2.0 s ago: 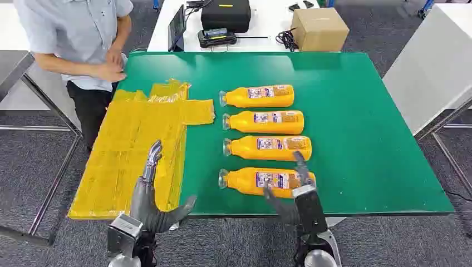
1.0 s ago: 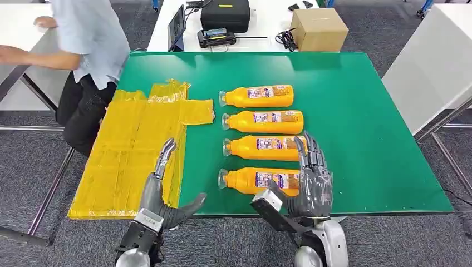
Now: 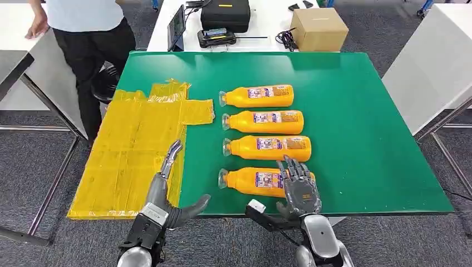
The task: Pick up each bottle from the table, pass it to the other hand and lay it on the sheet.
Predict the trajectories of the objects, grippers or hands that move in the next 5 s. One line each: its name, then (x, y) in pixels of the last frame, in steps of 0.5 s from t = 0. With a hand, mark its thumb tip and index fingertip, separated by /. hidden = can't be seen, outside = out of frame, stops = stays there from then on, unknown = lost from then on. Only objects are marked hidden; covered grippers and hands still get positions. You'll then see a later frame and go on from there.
orange detergent bottle: (268, 182) (268, 182) (268, 180) (267, 178) (262, 177) (247, 176) (225, 174) (204, 173) (201, 171) (199, 169) (190, 167)
left robot hand: (209, 196)/(180, 141) (212, 197)/(184, 143) (213, 197)/(186, 144) (213, 197)/(187, 145) (210, 193)/(185, 147) (209, 190)/(186, 148) (208, 188)/(189, 147) (207, 185)/(192, 146) (210, 183)/(189, 148) (212, 181)/(186, 149) (208, 180)/(183, 149)
right robot hand: (278, 204)/(279, 162) (280, 203)/(287, 162) (282, 201)/(287, 164) (283, 199)/(286, 166) (281, 199)/(282, 169) (267, 199)/(267, 169) (245, 200)/(245, 166) (223, 201)/(222, 163) (219, 201)/(220, 158) (214, 201)/(218, 152) (212, 200)/(219, 149)
human hand on the left: (42, 33)/(28, 38) (50, 33)/(38, 33) (50, 34)/(38, 34) (50, 34)/(38, 36) (49, 35)/(36, 37) outside outside outside outside outside (151, 7)/(157, 3)

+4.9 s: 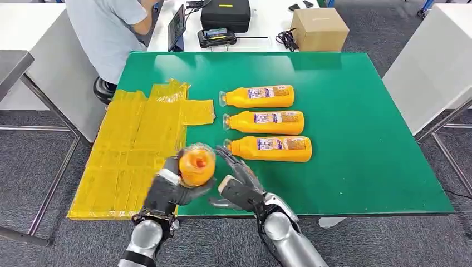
orange detergent bottle: (197, 167) (164, 164) (154, 167) (146, 172) (149, 167) stops
orange detergent bottle: (268, 148) (268, 148) (268, 148) (268, 148) (268, 148) (268, 148) (268, 148) (268, 148) (268, 154) (268, 162) (268, 170)
left robot hand: (214, 180)/(184, 150) (184, 179)/(179, 143) (179, 181)/(173, 146) (173, 185)/(167, 153) (173, 182)/(168, 148) (179, 180)/(173, 144) (205, 185)/(195, 140) (232, 189)/(216, 136) (229, 188)/(207, 133) (218, 185)/(191, 130) (207, 182)/(175, 128)
right robot hand: (210, 201)/(216, 148) (221, 199)/(233, 150) (223, 198)/(235, 150) (222, 197)/(236, 149) (224, 196)/(239, 149) (227, 194)/(242, 149) (231, 193)/(249, 147) (235, 192)/(255, 144) (246, 187)/(267, 140) (259, 181)/(279, 135) (272, 176)/(291, 131)
human hand on the left: (152, 7)/(157, 1) (150, 8)/(155, 9) (148, 15)/(154, 18) (150, 32)/(156, 35) (154, 40)/(158, 45) (156, 47)/(160, 52) (156, 46)/(160, 51) (155, 46)/(159, 50) (178, 78)/(182, 86) (207, 119)/(210, 130) (236, 159)/(237, 174)
human hand on the right: outside (153, 7)/(160, 4) (153, 15)/(159, 15) (145, 30)/(152, 32) (142, 41)/(149, 43) (140, 50)/(147, 52) outside outside outside outside (153, 28)/(161, 24)

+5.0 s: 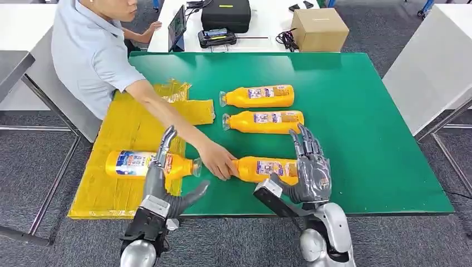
orange detergent bottle: (152, 165) (151, 165) (153, 135) (156, 89) stops
orange detergent bottle: (268, 170) (272, 170) (274, 170) (274, 170) (274, 170) (274, 170) (273, 166) (274, 159) (282, 157) (267, 151) (236, 146)
left robot hand: (207, 182)/(175, 128) (211, 187)/(182, 131) (215, 191)/(189, 135) (219, 193)/(196, 136) (220, 193)/(197, 136) (223, 193)/(201, 136) (229, 195)/(211, 137) (234, 196)/(217, 139) (233, 191)/(213, 134) (220, 179)/(195, 135) (214, 175)/(194, 142)
right robot hand: (272, 176)/(291, 131) (280, 188)/(295, 148) (286, 196)/(297, 158) (287, 195)/(294, 156) (282, 194)/(285, 156) (278, 190)/(283, 153) (278, 182)/(286, 145) (281, 175)/(290, 141) (291, 173)/(298, 144) (279, 173)/(284, 144) (251, 172)/(254, 139)
human hand on the left: (236, 159)/(237, 174) (194, 153)/(192, 169) (171, 123)/(166, 137) (169, 75)/(164, 84) (143, 44)/(146, 50) (133, 39)/(138, 44) (131, 41)/(138, 47) outside outside outside outside

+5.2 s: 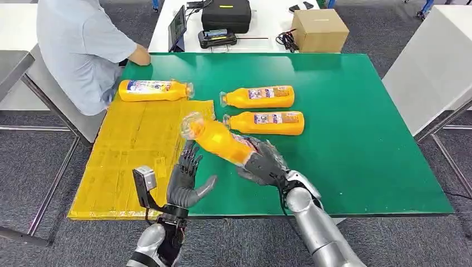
orange detergent bottle: (223, 145) (204, 155) (192, 160) (190, 157) (184, 152) (162, 155) (143, 158) (149, 158) (155, 157) (160, 157) (158, 162)
left robot hand: (216, 176)/(199, 145) (215, 171)/(192, 145) (207, 164)/(184, 128) (206, 162)/(188, 136) (205, 157)/(165, 140) (186, 163)/(162, 139) (169, 170)/(165, 138) (174, 171)/(172, 140) (178, 171)/(178, 142) (183, 172)/(186, 144) (190, 175)/(199, 147)
right robot hand: (239, 170)/(243, 136) (220, 181)/(222, 147) (209, 187)/(210, 154) (204, 192)/(204, 152) (205, 195)/(211, 152) (221, 192)/(231, 149) (237, 188)/(250, 147) (240, 186)/(254, 146) (243, 185)/(257, 145) (247, 184)/(262, 146) (251, 187)/(267, 150)

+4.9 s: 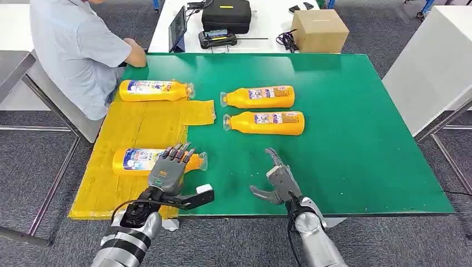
orange detergent bottle: (159, 162) (158, 162) (158, 162) (158, 162) (158, 162) (152, 134) (148, 113) stops
orange detergent bottle: (264, 122) (264, 122) (267, 125) (266, 143) (264, 162) (264, 165) (264, 165) (264, 163) stops
left robot hand: (187, 174)/(194, 150) (205, 177)/(219, 136) (217, 186)/(186, 130) (214, 188)/(185, 133) (212, 190)/(184, 137) (215, 192)/(189, 139) (218, 195)/(195, 141) (221, 199)/(200, 144) (223, 202)/(204, 147) (226, 203)/(209, 148) (226, 203)/(209, 148)
right robot hand: (251, 187)/(266, 150) (254, 187)/(271, 150) (261, 176)/(290, 140) (264, 179)/(283, 140) (268, 182)/(276, 141) (268, 180)/(275, 137) (268, 176)/(274, 135) (267, 175)/(271, 138) (265, 173)/(268, 141) (267, 173)/(270, 146) (268, 174)/(271, 147)
human hand on the left: outside (190, 13)/(194, 20) (242, 122)/(237, 134) (227, 131)/(224, 147) (212, 141)/(210, 159) (185, 122)/(181, 138) (167, 105)/(162, 119) outside outside outside outside

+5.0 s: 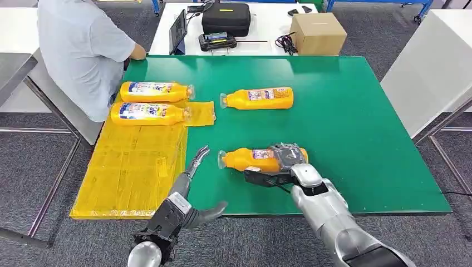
orange detergent bottle: (264, 160) (240, 153) (209, 155) (192, 148) (188, 151) (186, 158) (183, 156) (180, 155) (166, 155) (146, 163) (146, 167)
left robot hand: (226, 203)/(209, 148) (200, 175)/(184, 150) (199, 171)/(184, 152) (196, 167)/(178, 144) (195, 169)/(178, 138) (194, 172)/(179, 134) (195, 167)/(172, 137) (196, 161)/(165, 140) (186, 162)/(157, 144) (168, 175)/(156, 147) (169, 182)/(165, 151)
right robot hand: (268, 174)/(271, 147) (249, 175)/(251, 145) (221, 178)/(222, 145) (206, 173)/(207, 143) (203, 170)/(203, 146) (201, 170)/(200, 150) (199, 174)/(200, 148) (197, 179)/(200, 145) (201, 183)/(206, 145) (207, 184)/(210, 143) (210, 185)/(212, 142)

